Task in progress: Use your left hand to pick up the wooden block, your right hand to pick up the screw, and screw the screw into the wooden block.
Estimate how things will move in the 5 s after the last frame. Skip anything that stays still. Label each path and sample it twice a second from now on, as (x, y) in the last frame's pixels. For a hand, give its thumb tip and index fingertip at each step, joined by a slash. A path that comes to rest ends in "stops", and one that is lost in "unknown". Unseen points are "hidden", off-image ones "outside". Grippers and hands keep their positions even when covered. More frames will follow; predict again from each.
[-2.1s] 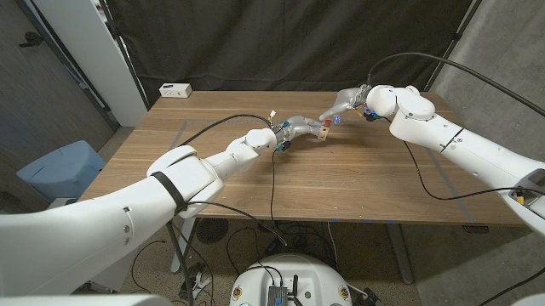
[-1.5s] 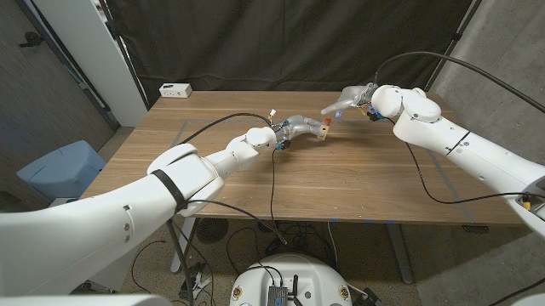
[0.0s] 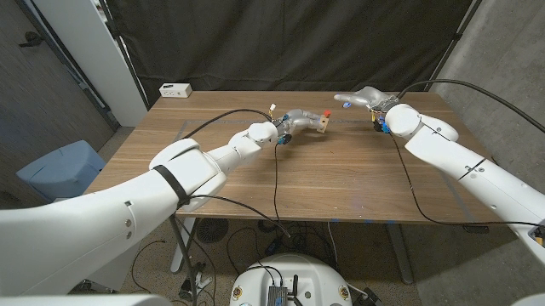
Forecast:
wooden block: (323, 124) (324, 121) (326, 119) stops
red screw: (327, 114) (328, 110) (330, 109) stops
left hand: (320, 126)/(324, 119) (321, 122)/(324, 116) (324, 121)/(327, 114) stops
right hand: (344, 106)/(335, 97) (347, 104)/(341, 94) (348, 102)/(347, 89) (350, 101)/(353, 88) (352, 99)/(359, 88) (349, 99)/(357, 88) (347, 98)/(356, 89) (344, 98)/(355, 89) (341, 99)/(352, 90) (337, 100)/(348, 92) (335, 102)/(346, 93)

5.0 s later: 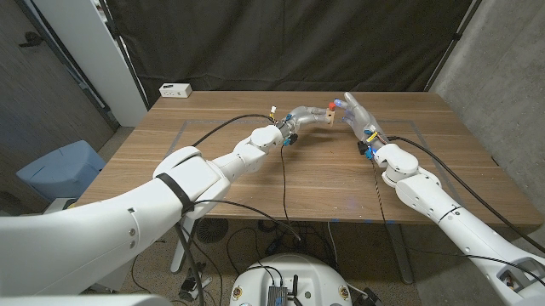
right hand: (335, 102)/(346, 93) (334, 102)/(344, 93) (333, 103)/(343, 94) (332, 103)/(342, 95) (332, 104)/(341, 96) (332, 105)/(341, 97) (332, 105)/(341, 98) (330, 106)/(339, 99) (327, 110)/(335, 102) (326, 110)/(335, 102) (331, 108)/(341, 100)

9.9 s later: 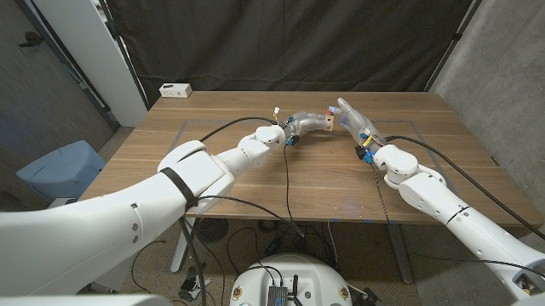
right hand: (330, 108)/(339, 99) (333, 107)/(343, 98) (336, 107)/(347, 97) (340, 106)/(351, 96) (339, 107)/(349, 96) (337, 107)/(348, 97) (336, 107)/(346, 97) (334, 106)/(345, 98) stops

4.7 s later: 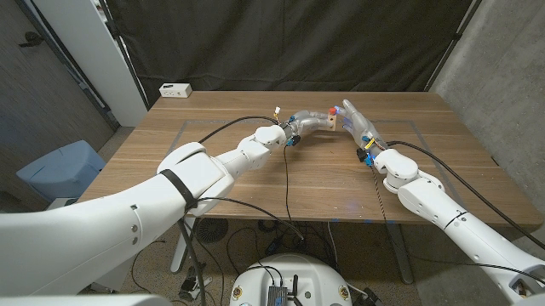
robot's right hand: (338, 103) (338, 105) (337, 105) (335, 107) (338, 108) (346, 105) (349, 102) (348, 101) (344, 100) (340, 100) (339, 101)

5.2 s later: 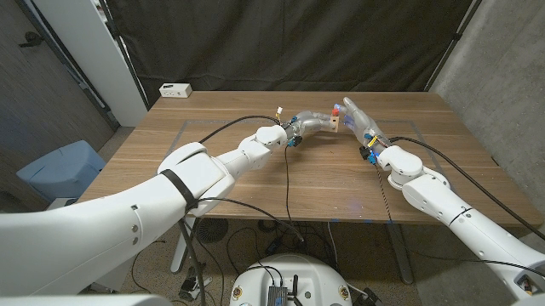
right hand: (335, 105)/(345, 98) (335, 106)/(345, 99) (336, 108)/(345, 101) (336, 109)/(346, 102) (337, 110)/(346, 103) (337, 112)/(347, 104) (336, 113)/(347, 106) (332, 117)/(343, 108) (335, 117)/(347, 108) (341, 115)/(352, 106) (346, 113)/(358, 104)

